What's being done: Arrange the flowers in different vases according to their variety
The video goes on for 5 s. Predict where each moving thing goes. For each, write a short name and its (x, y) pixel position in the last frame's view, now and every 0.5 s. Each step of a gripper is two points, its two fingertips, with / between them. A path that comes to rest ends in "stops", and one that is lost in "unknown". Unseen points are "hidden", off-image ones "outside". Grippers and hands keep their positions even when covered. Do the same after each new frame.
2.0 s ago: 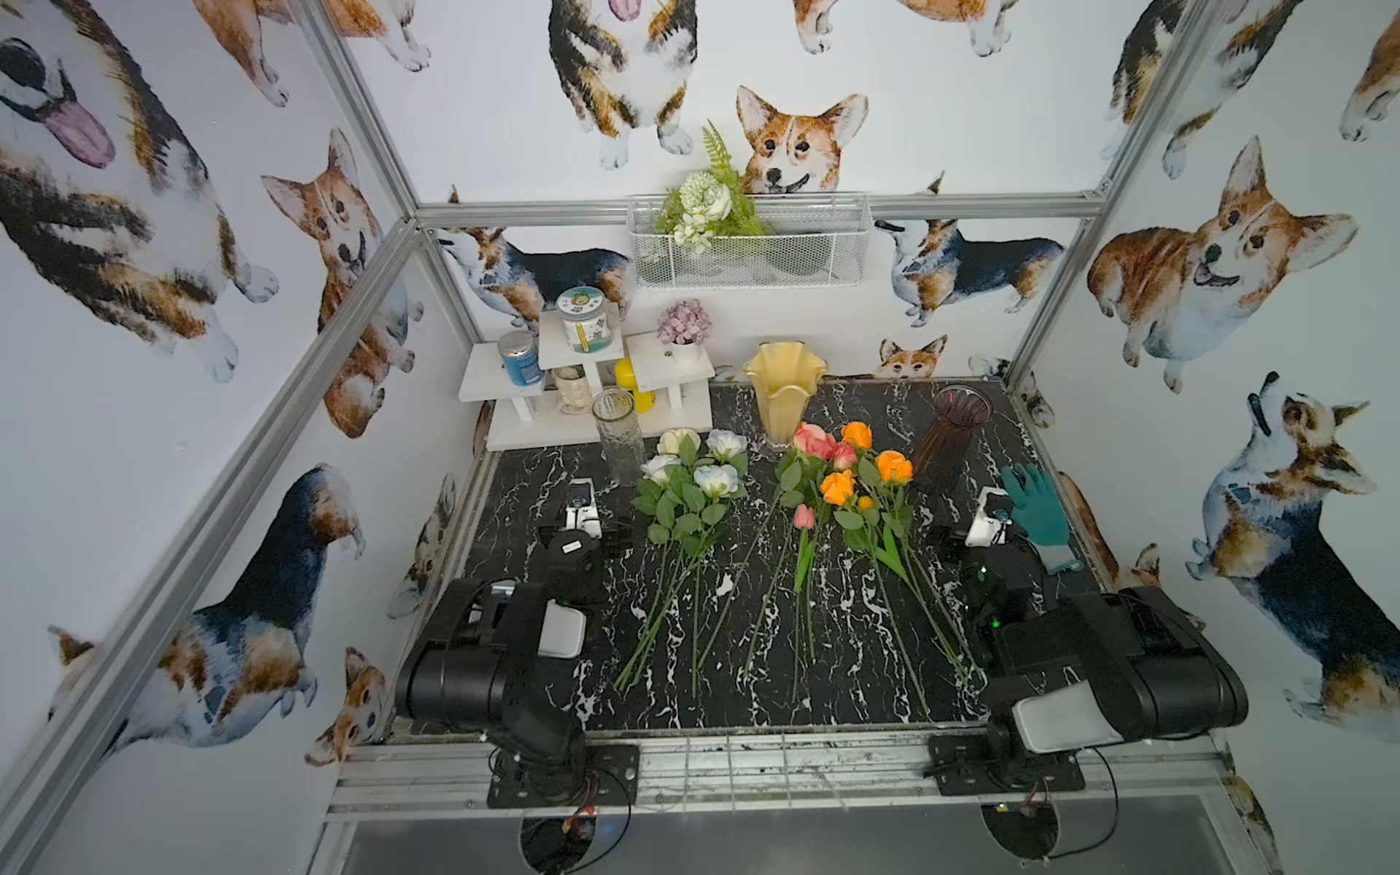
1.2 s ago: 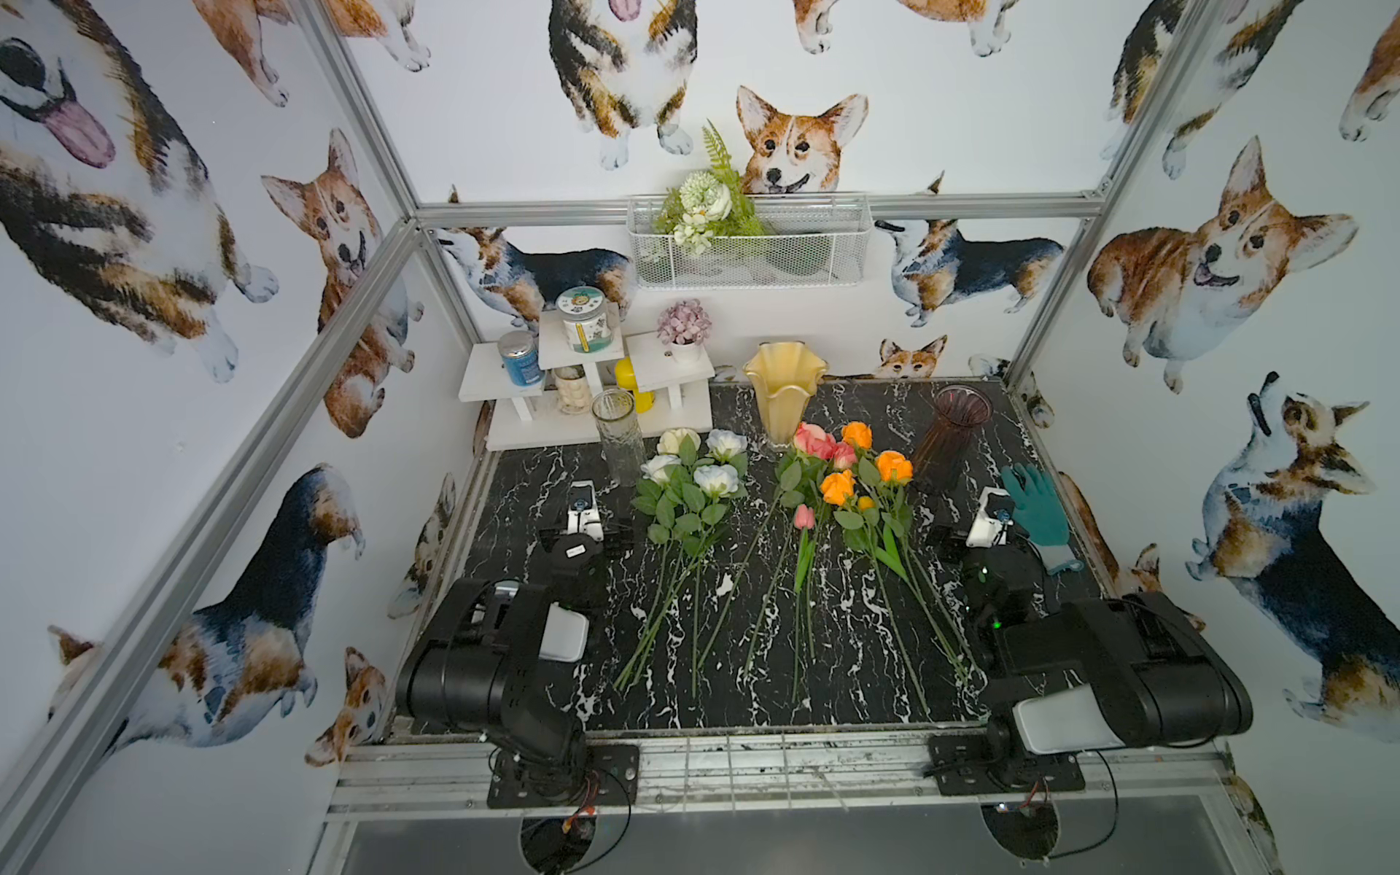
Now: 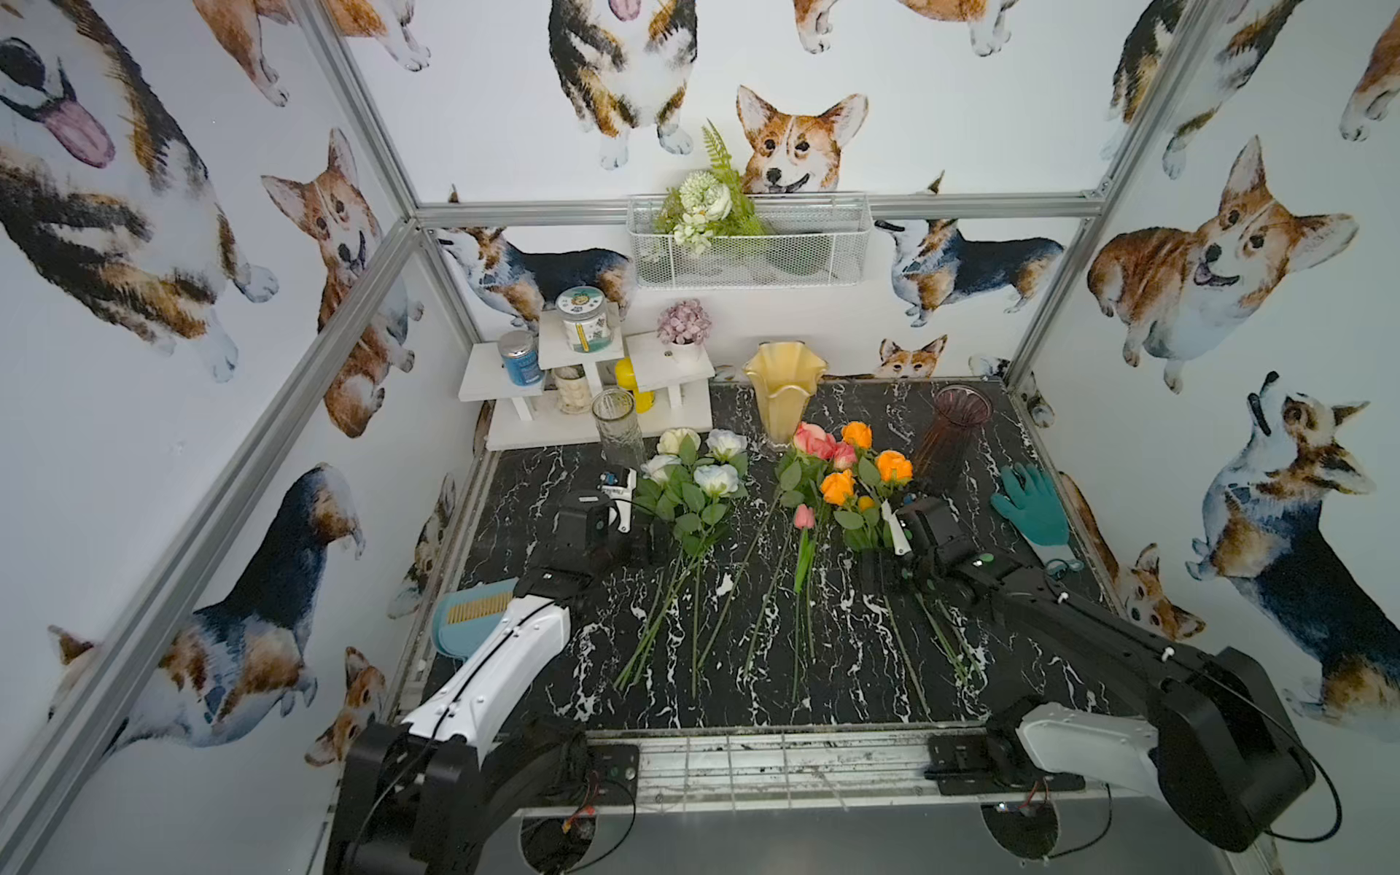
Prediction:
orange rose: (866, 540) (866, 540) (868, 540) (876, 496) (919, 365) (1013, 245) (1013, 236) (1010, 245) (997, 276) (968, 338) (958, 341)
left gripper: (608, 521)/(652, 529) (617, 527)/(658, 536) (623, 529)/(662, 538) (623, 531)/(663, 539) (626, 532)/(665, 540) (626, 532)/(665, 540) (628, 532)/(667, 540) (628, 532)/(667, 540) (628, 532)/(667, 540) (628, 532)/(668, 541) (635, 540)/(675, 549)
right gripper: (868, 562)/(914, 553) (872, 579)/(905, 571) (878, 586)/(895, 580) (891, 555)/(899, 552) (925, 472)/(934, 472) (971, 372)/(980, 374) (969, 350)/(978, 352) (964, 352)/(973, 354) (961, 364)/(970, 366) (955, 382)/(969, 387) (951, 387)/(988, 400)

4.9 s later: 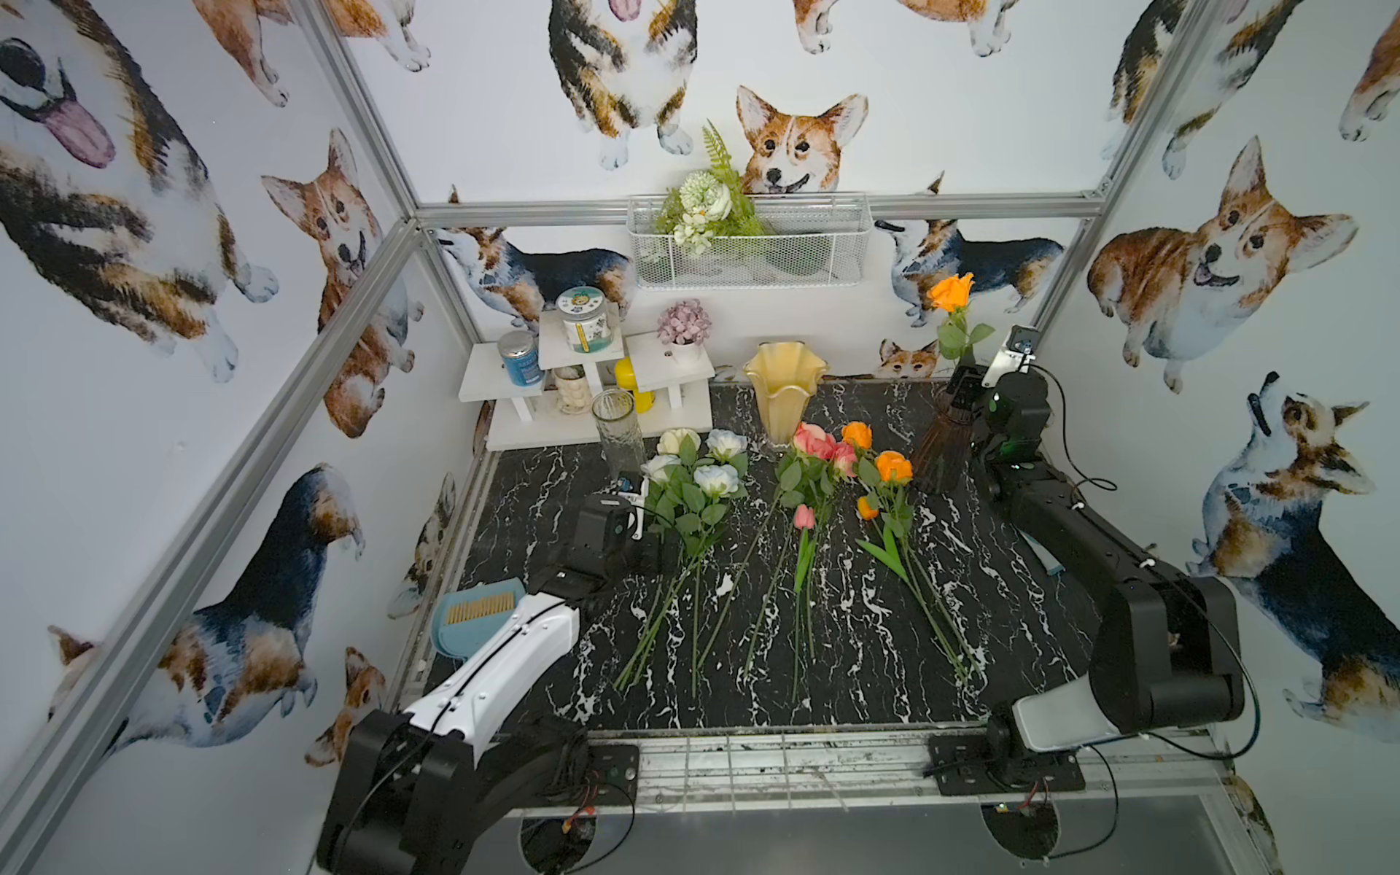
white rose: (689, 536) (689, 536) (689, 536) (689, 536) (689, 536) (689, 536) (691, 536) (687, 506) (680, 437) (643, 346) (560, 267)
left gripper: (630, 534)/(669, 542) (656, 567)/(698, 575) (657, 569)/(696, 580) (659, 572)/(695, 583) (662, 577)/(694, 588) (666, 581)/(688, 588) (673, 584)/(683, 587) (671, 564)/(679, 566) (664, 522)/(673, 524) (650, 451)/(658, 451) (599, 374)/(608, 374)
right gripper: (952, 381)/(987, 394) (949, 413)/(993, 427) (936, 455)/(984, 464) (936, 474)/(984, 483) (936, 480)/(984, 489) stops

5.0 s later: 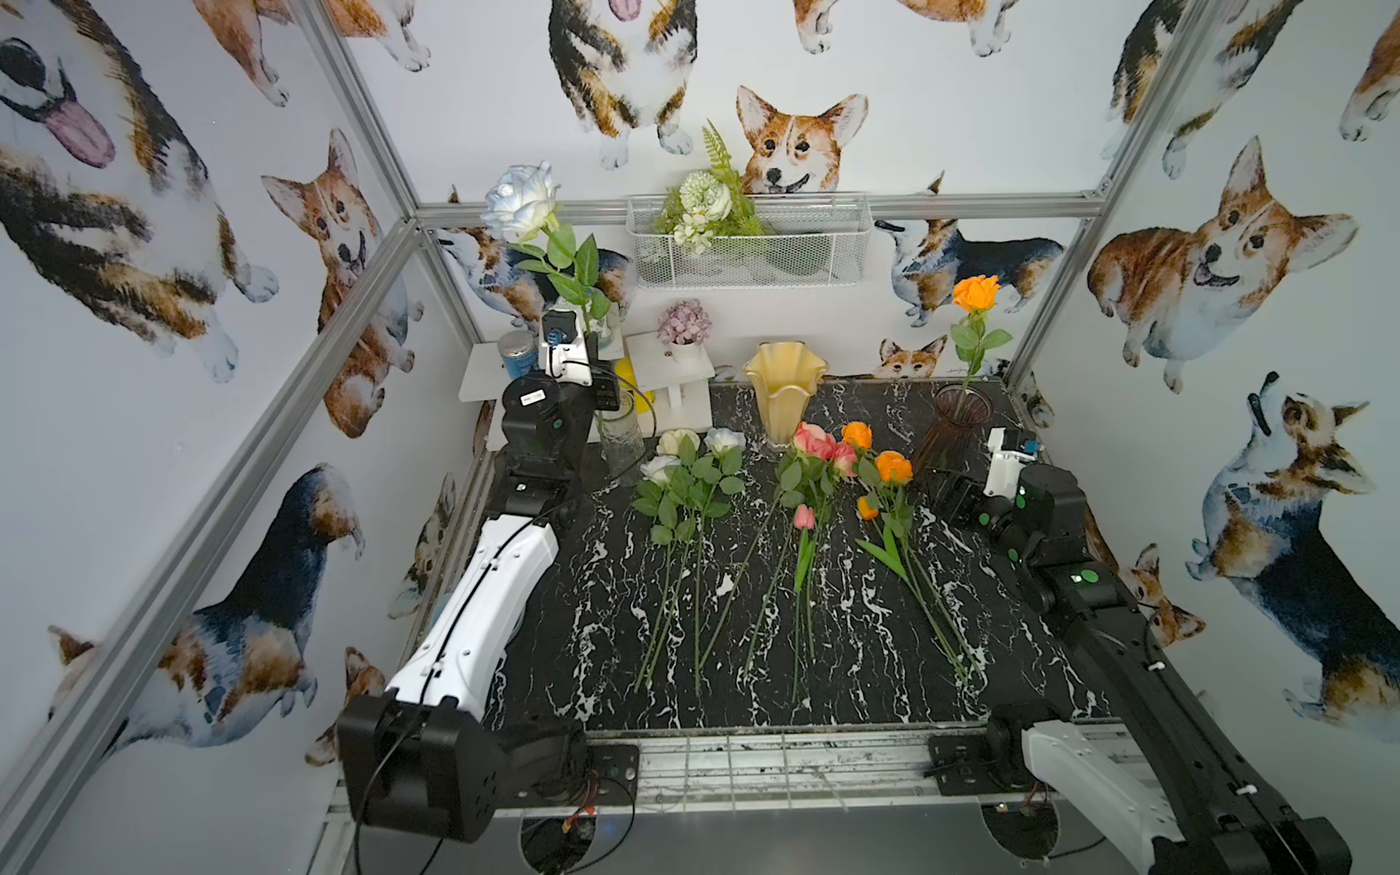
white rose: (560, 267) (560, 267) (580, 306) (591, 360) (558, 376) (549, 385) stops
left gripper: (599, 374)/(608, 374) (599, 363)/(608, 361) (603, 381)/(619, 378) (589, 390)/(633, 384) (578, 417)/(627, 412) (574, 444)/(624, 442) (581, 491)/(630, 492) (596, 520)/(644, 524) (604, 529)/(652, 534) stops
right gripper: (934, 486)/(982, 494) (934, 486)/(982, 494) (933, 489)/(981, 497) (918, 498)/(966, 505) (868, 524)/(915, 526) (834, 530)/(876, 527) (814, 537)/(852, 533) (808, 542)/(842, 537) (812, 542)/(838, 538) (829, 540)/(838, 538) (831, 540)/(840, 538)

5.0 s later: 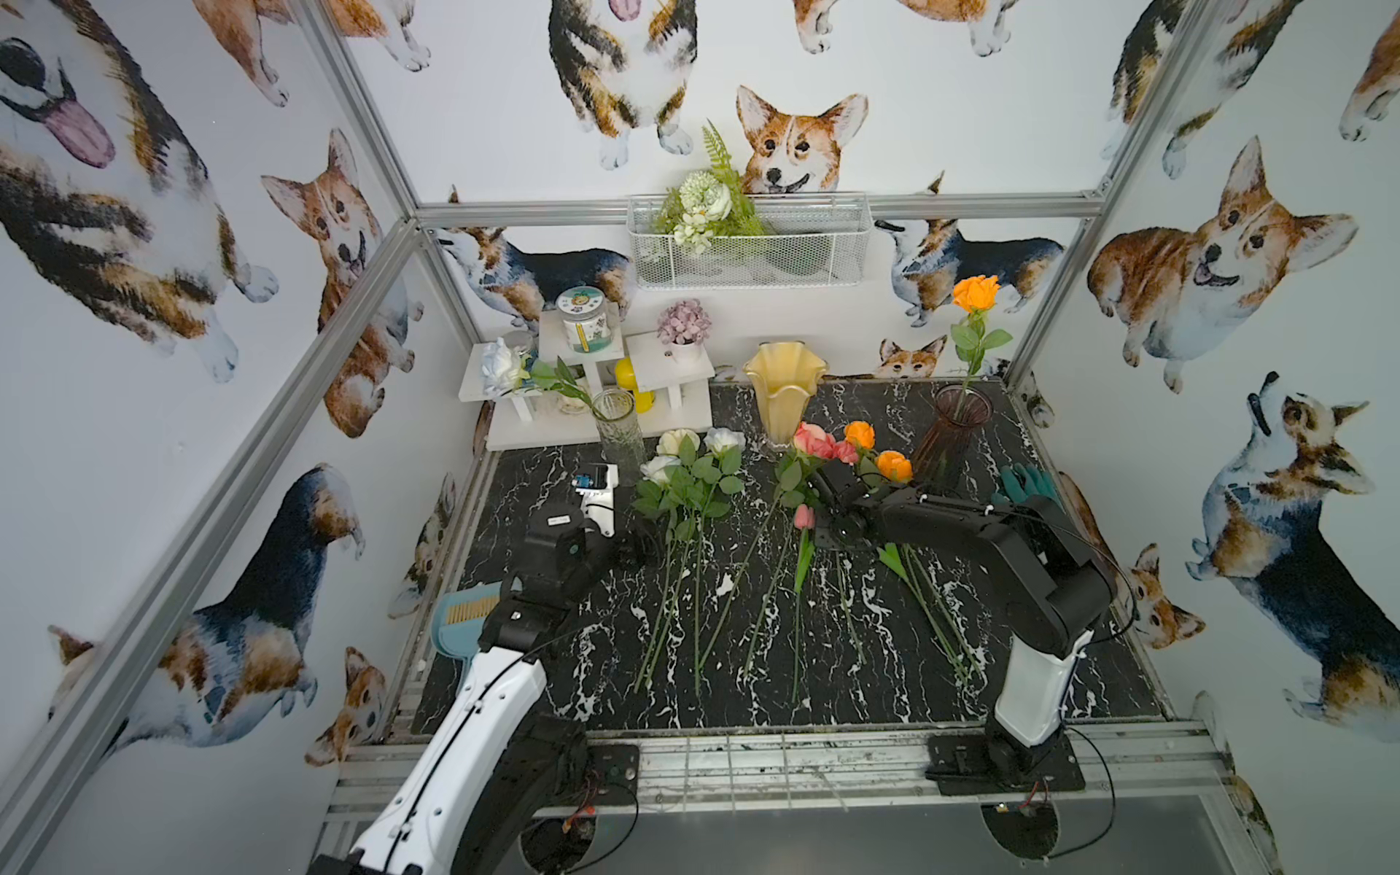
pink rose: (838, 514) (839, 519) (848, 491) (872, 404) (891, 266) (875, 191) (832, 225) (822, 310) (845, 330) (861, 334) (862, 333)
left gripper: (604, 534)/(652, 538) (605, 535)/(653, 540) (606, 538)/(654, 542) (608, 538)/(656, 542) (612, 540)/(660, 544) (612, 540)/(661, 545) (612, 540)/(661, 545) (614, 540)/(662, 545) (627, 544)/(673, 548) (658, 553)/(699, 561) (677, 557)/(715, 566)
right gripper: (831, 540)/(840, 538) (838, 547)/(846, 544) (851, 528)/(860, 526) (864, 466)/(873, 466) (856, 371)/(864, 372) (825, 306)/(834, 308) (797, 325)/(806, 327) (783, 315)/(820, 322) (795, 333)/(840, 346) (809, 397)/(857, 408) (841, 462)/(889, 466)

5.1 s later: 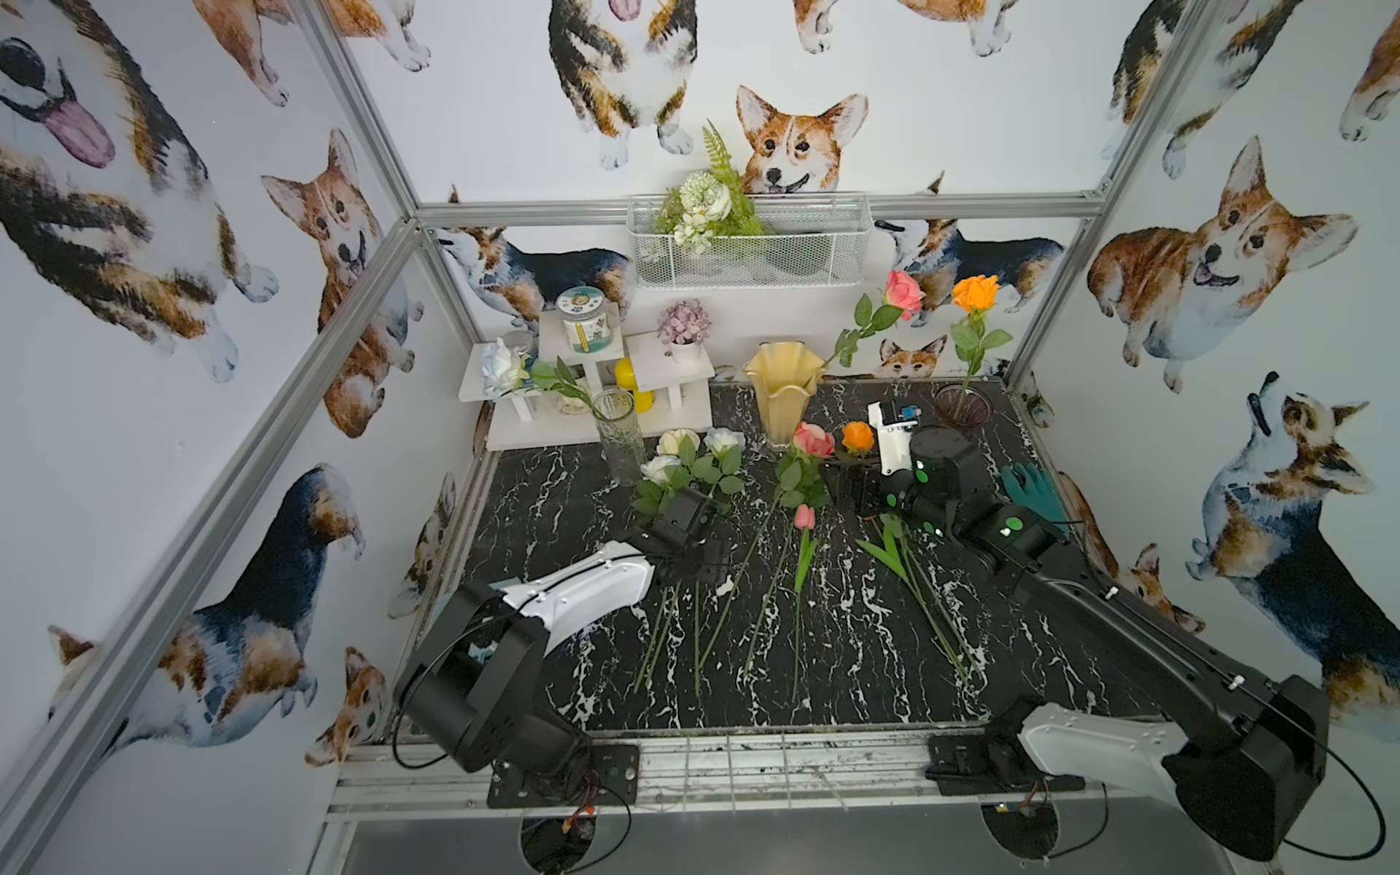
white rose: (711, 507) (711, 507) (711, 507) (717, 507) (717, 475) (709, 378) (639, 256) (611, 199) (584, 199) (604, 210) (647, 311)
left gripper: (680, 558)/(717, 567) (687, 564)/(720, 573) (691, 569)/(717, 575) (698, 571)/(707, 573) (696, 547)/(704, 549) (685, 492)/(693, 494) (634, 417)/(642, 417) (613, 355)/(621, 355) (597, 346)/(606, 343) (599, 350)/(608, 350) (595, 361)/(641, 357)
right gripper: (849, 475)/(897, 477) (871, 486)/(919, 488) (879, 490)/(927, 490) (882, 497)/(930, 497) (879, 514)/(927, 514) (882, 518)/(930, 518) (889, 521)/(937, 521) (893, 520)/(941, 520) stops

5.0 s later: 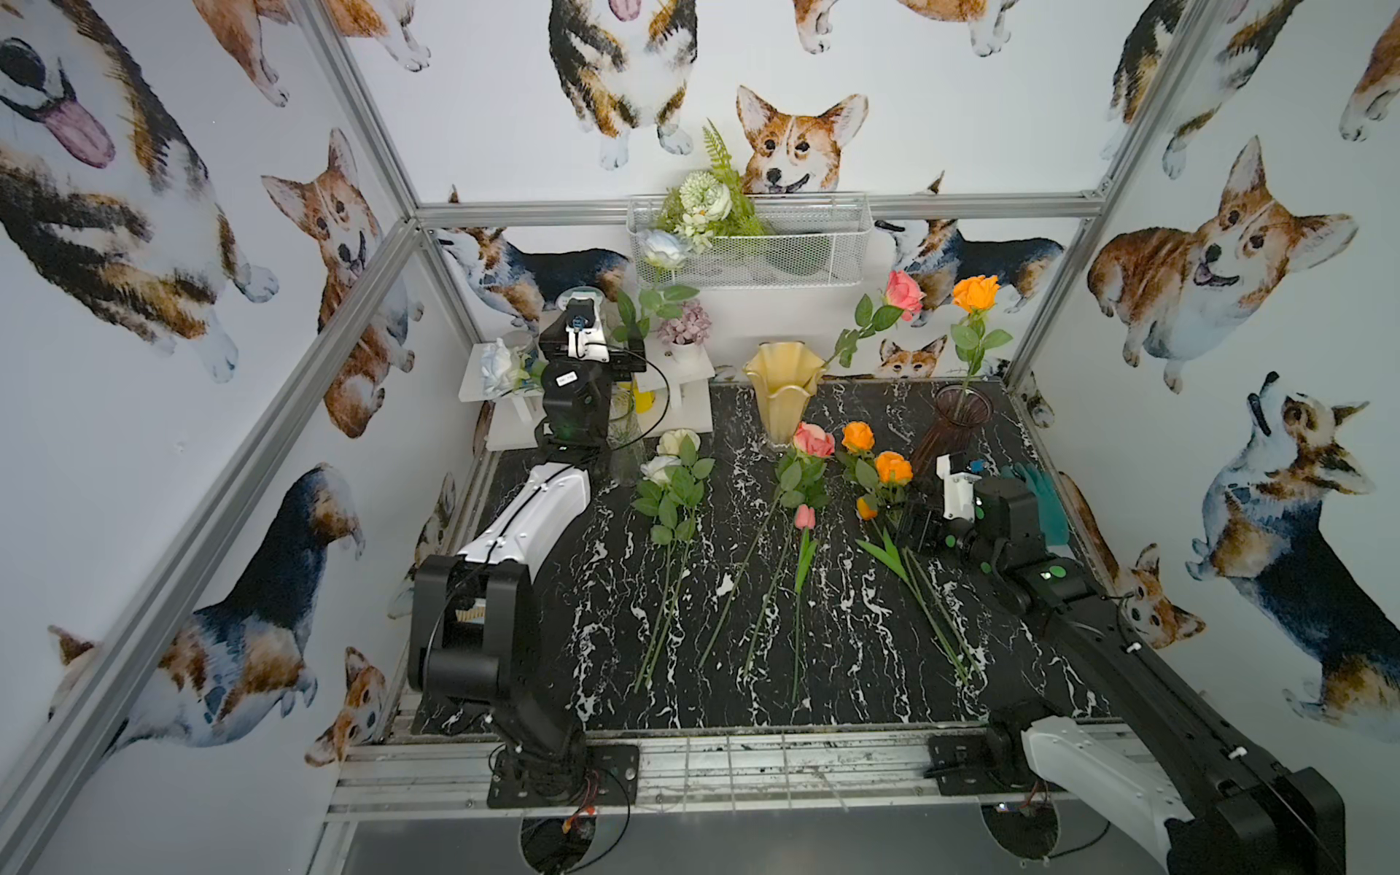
left gripper: (595, 361)/(641, 357) (609, 389)/(657, 386) (637, 425)/(683, 421) (644, 466)/(690, 465) (637, 490)/(682, 490) stops
right gripper: (901, 523)/(949, 523) (900, 528)/(948, 528) (897, 545)/(946, 544) (888, 563)/(935, 558) (879, 574)/(923, 565) (881, 580)/(920, 569) (881, 583)/(918, 572) (878, 587)/(913, 576) (876, 590)/(907, 579) (879, 596)/(902, 586) (879, 599)/(892, 593)

